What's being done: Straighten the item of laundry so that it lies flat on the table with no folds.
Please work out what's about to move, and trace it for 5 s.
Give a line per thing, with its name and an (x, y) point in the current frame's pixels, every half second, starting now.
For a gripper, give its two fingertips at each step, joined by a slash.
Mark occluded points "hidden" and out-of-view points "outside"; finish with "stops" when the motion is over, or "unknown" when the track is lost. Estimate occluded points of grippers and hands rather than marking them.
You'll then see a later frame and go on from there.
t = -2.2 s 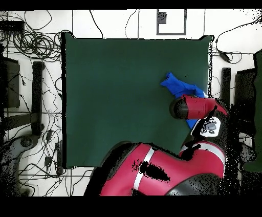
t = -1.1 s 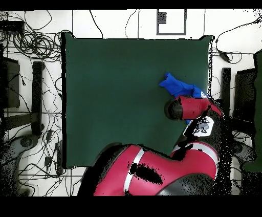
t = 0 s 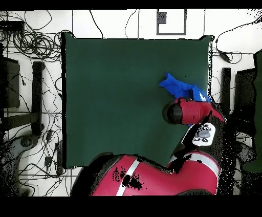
blue printed T-shirt: (192, 104) (191, 104) (190, 105) (190, 105) (189, 105) (188, 106) (188, 106) (187, 106) (185, 107) stops
gripper: (195, 100)/(195, 100) (191, 104)/(191, 104) (188, 106)/(188, 106) (186, 108)/(186, 108) (181, 109)/(181, 109) (178, 110)/(178, 110) (177, 112)/(177, 112) (176, 112)/(176, 112) (166, 111)/(166, 111) (164, 113)/(164, 113) (164, 113)/(164, 113)

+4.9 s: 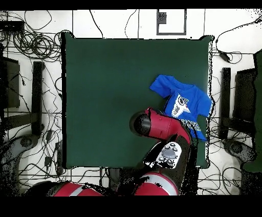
blue printed T-shirt: (184, 107) (182, 107) (179, 108) (178, 109) (177, 110) (174, 110) stops
gripper: (164, 113)/(164, 113) (159, 113)/(159, 113) (150, 116)/(150, 116) (148, 119)/(148, 119) (147, 119)/(147, 119) (142, 120)/(142, 120) (141, 119)/(141, 119) (143, 119)/(143, 119) (148, 118)/(151, 119) (149, 117)/(155, 122) (153, 116)/(159, 121)

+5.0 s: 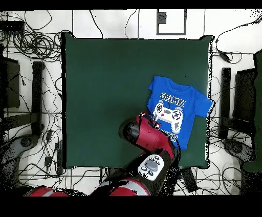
gripper: (154, 115)/(160, 120) (157, 108)/(163, 114) (157, 105)/(163, 111) (159, 104)/(165, 110) (164, 103)/(170, 110) (163, 103)/(169, 109) (163, 102)/(169, 108) (165, 98)/(171, 104) (164, 91)/(170, 96) (161, 91)/(167, 97) (159, 92)/(165, 97)

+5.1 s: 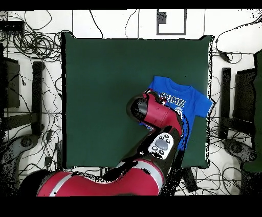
gripper: (159, 92)/(165, 97) (160, 91)/(166, 96) (162, 86)/(168, 91) (162, 82)/(169, 88) (162, 83)/(168, 88) (161, 85)/(168, 90) (161, 84)/(168, 89) (161, 83)/(168, 88) (159, 80)/(165, 85) (157, 77)/(164, 82) (156, 79)/(163, 84)

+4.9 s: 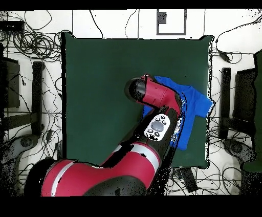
gripper: (156, 79)/(163, 84) (156, 81)/(162, 86) (156, 81)/(162, 86) (155, 81)/(161, 85) (153, 80)/(160, 85) (152, 81)/(158, 85) (152, 80)/(158, 85) (152, 80)/(158, 84) (152, 80)/(158, 84) (152, 79)/(158, 84) (152, 76)/(158, 80)

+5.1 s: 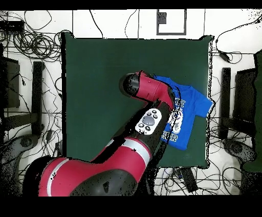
gripper: (152, 76)/(158, 80) (152, 75)/(159, 79) (153, 76)/(159, 81) (153, 77)/(160, 81) (154, 77)/(160, 82) (154, 77)/(160, 82) (155, 80)/(161, 84) (154, 82)/(161, 86) stops

